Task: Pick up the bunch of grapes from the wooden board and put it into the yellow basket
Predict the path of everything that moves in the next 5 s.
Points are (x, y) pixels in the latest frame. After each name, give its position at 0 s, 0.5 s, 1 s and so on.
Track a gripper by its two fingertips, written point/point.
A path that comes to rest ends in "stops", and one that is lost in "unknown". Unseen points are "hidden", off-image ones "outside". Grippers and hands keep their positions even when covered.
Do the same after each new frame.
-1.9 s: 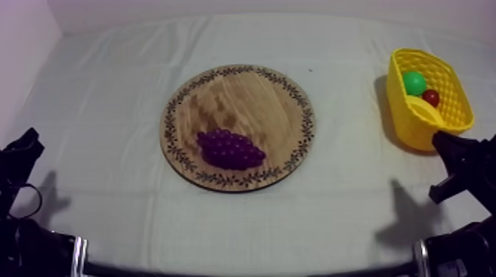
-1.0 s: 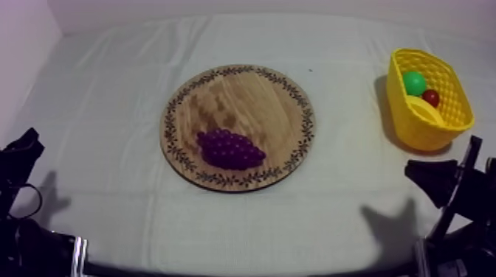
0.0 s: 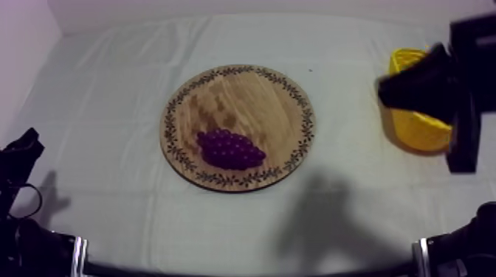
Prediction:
purple bunch of grapes: (230, 149) (230, 149) (230, 149) (230, 149) (230, 149) (230, 149) (230, 149) (230, 149) (230, 149) (230, 149) (225, 127)
robot's right gripper: (392, 95)/(392, 95) (288, 33)/(288, 33) (246, 74)/(246, 74) (235, 82)/(235, 82) (238, 75)/(238, 74) (228, 94)/(244, 69) (224, 126)/(255, 79) (228, 151)/(255, 107) (221, 162)/(246, 120) (228, 165)/(246, 131) (226, 146)/(243, 115)

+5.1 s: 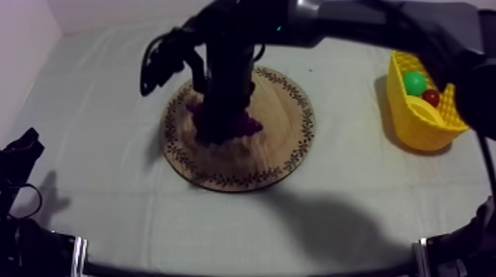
purple bunch of grapes: (224, 121) (215, 53) (274, 38) (333, 22) (432, 36) (459, 68) (442, 87) (429, 113) (429, 124) stops
robot's right gripper: (223, 137)/(240, 106) (216, 76)/(234, 39) (247, 48)/(268, 16) (321, 35)/(349, 18) (419, 40)/(446, 35) (447, 72)/(473, 69) (429, 90)/(458, 87) (430, 89)/(461, 86) (457, 76)/(473, 74) (465, 86)/(467, 85) (456, 120)/(457, 120)

